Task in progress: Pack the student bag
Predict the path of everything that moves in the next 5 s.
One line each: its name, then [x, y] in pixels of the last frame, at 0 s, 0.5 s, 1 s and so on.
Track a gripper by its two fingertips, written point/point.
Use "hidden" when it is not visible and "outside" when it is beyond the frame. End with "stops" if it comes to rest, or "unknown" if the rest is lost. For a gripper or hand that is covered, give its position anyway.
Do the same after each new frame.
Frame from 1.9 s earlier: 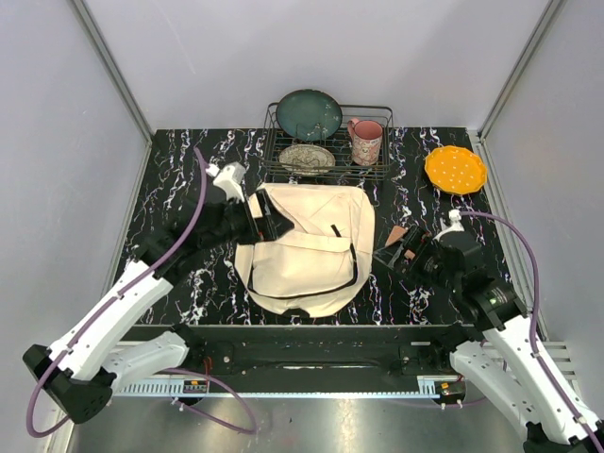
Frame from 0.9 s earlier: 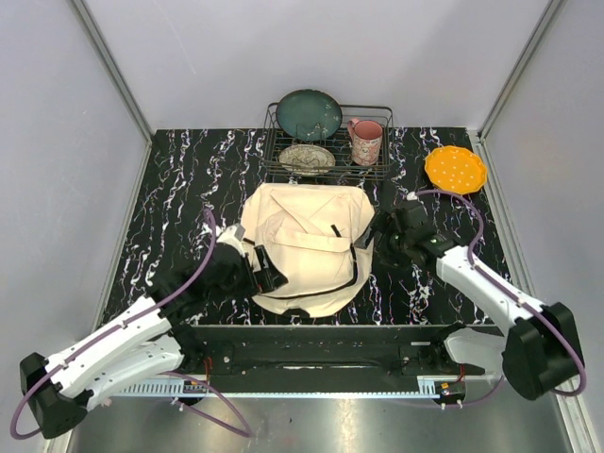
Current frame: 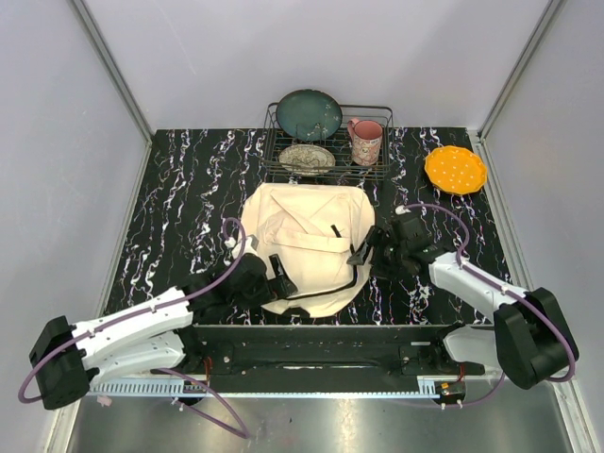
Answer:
robot's left gripper: [267, 296]/[295, 288] [254, 280]/[279, 266] [234, 259]/[261, 249] [307, 241]/[339, 246] [332, 254]/[360, 261] [342, 262]/[362, 266] [340, 265]/[357, 268] [338, 265]/[348, 267] [339, 265]/[339, 265] [336, 257]/[336, 257] [327, 260]/[336, 261]
robot's right gripper: [350, 261]/[367, 272] [352, 283]/[352, 283] [353, 274]/[365, 282] [366, 263]/[382, 276] [391, 260]/[403, 277] [398, 260]/[410, 277] [399, 260]/[411, 276] [398, 261]/[409, 277] [398, 261]/[409, 277] [386, 260]/[400, 277] [363, 256]/[378, 273]

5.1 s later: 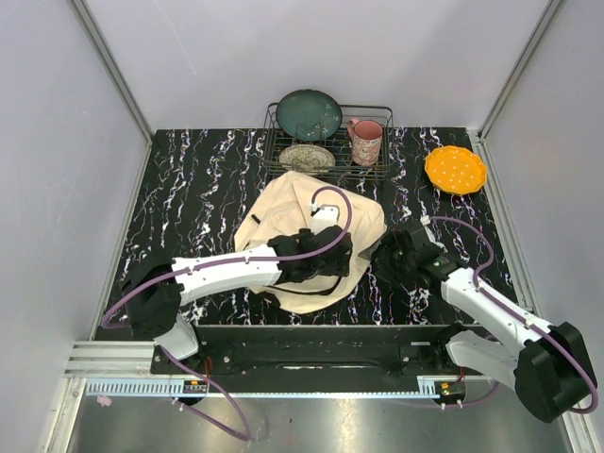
robot's left gripper: [319, 260]/[345, 263] [322, 252]/[344, 269] [328, 259]/[342, 279] [329, 268]/[340, 282] [331, 271]/[335, 277] [333, 275]/[337, 280] [332, 278]/[339, 287] [335, 279]/[335, 279] [335, 265]/[335, 265] [331, 268]/[331, 268] [331, 269]/[331, 269]

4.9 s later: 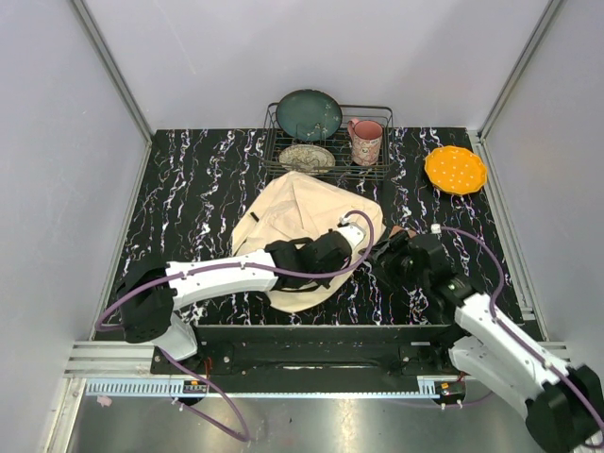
robot's left gripper: [329, 269]/[329, 269] [331, 271]/[331, 271] [331, 272]/[331, 272] [329, 272]/[329, 272] [312, 278]/[312, 278] [290, 280]/[290, 280] [298, 280]/[298, 280] [312, 284]/[312, 284] [318, 287]/[318, 287] [296, 289]/[296, 289] [284, 293]/[284, 293]
robot's right gripper: [361, 252]/[372, 271] [349, 245]/[361, 263] [342, 247]/[353, 263] [347, 253]/[347, 253] [350, 247]/[350, 247] [350, 228]/[356, 234] [357, 250]/[369, 265] [334, 270]/[347, 287] [341, 271]/[341, 271] [361, 264]/[361, 264] [362, 247]/[376, 263]

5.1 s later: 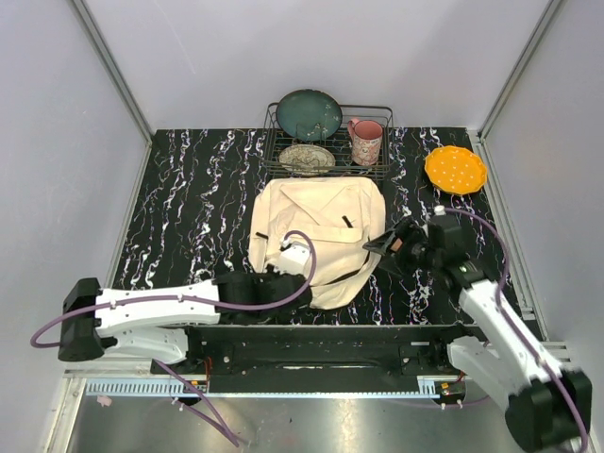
cream backpack: [317, 242] [319, 241] [321, 241] [322, 240] [323, 240] [323, 240] [326, 241] [331, 241] [334, 241] stops
robot's left gripper: [288, 292]/[288, 292] [314, 289]/[314, 290] [322, 290]/[322, 291] [325, 292]/[325, 292] [293, 288]/[293, 288] [273, 274]/[273, 274] [298, 278]/[298, 278] [316, 288]/[316, 288] [308, 281]/[308, 281] [297, 273]/[297, 273] [299, 281]/[299, 281]
robot's right gripper: [366, 246]/[380, 263] [369, 274]/[379, 293] [351, 277]/[364, 297] [352, 272]/[352, 272] [360, 273]/[360, 273] [360, 269]/[365, 274] [343, 272]/[354, 290] [334, 275]/[340, 289] [352, 283]/[352, 283] [349, 286]/[349, 286] [351, 289]/[351, 289]

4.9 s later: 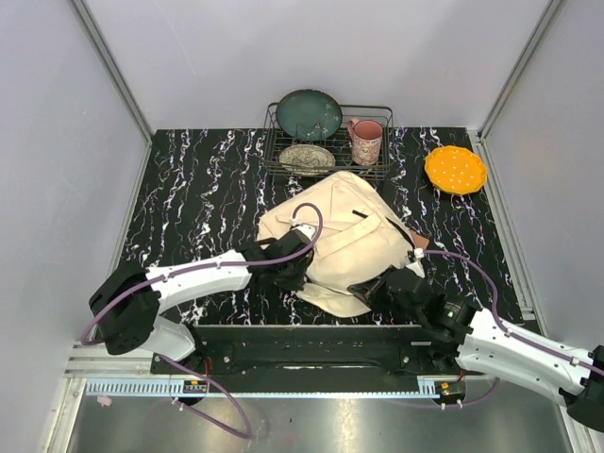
robot's left gripper: [299, 282]/[300, 282] [297, 275]/[297, 275] [248, 243]/[276, 246] [244, 229]/[278, 233] [301, 203]/[331, 211] [331, 211]/[359, 216] [343, 220]/[366, 222] [351, 220]/[366, 219] [356, 222]/[356, 222] [319, 223]/[340, 225] [292, 241]/[314, 246]
robot's right gripper: [351, 289]/[351, 289] [353, 289]/[353, 289] [319, 286]/[319, 286] [321, 251]/[340, 261] [377, 226]/[392, 239] [370, 223]/[381, 234] [375, 237]/[382, 245] [382, 242]/[389, 250] [382, 245]/[390, 253] [369, 215]/[379, 221] [363, 213]/[372, 216]

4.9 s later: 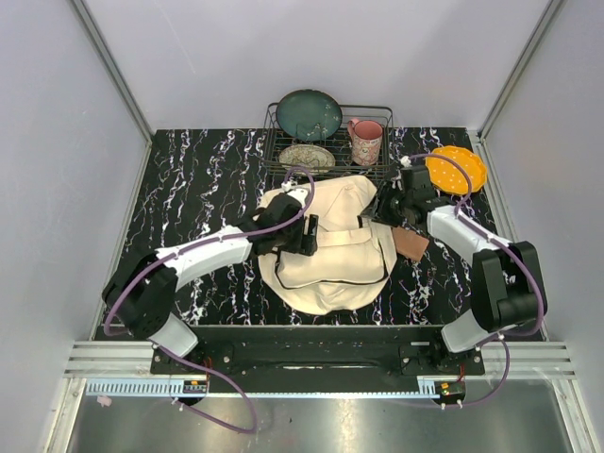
robot's left gripper: [294, 242]/[316, 247] [292, 237]/[314, 244] [287, 238]/[309, 245] [275, 237]/[299, 243] [252, 258]/[283, 260] [262, 270]/[291, 271] [273, 273]/[300, 276] [280, 276]/[306, 279] [267, 277]/[293, 277] [275, 285]/[297, 283] [283, 285]/[303, 284]
robot's right gripper: [363, 214]/[373, 218] [355, 217]/[364, 220] [355, 220]/[359, 221] [356, 221]/[356, 221] [354, 220]/[354, 220] [345, 222]/[345, 222] [325, 226]/[325, 226] [296, 229]/[296, 229] [293, 230]/[293, 230] [292, 231]/[292, 231] [287, 236]/[287, 236]

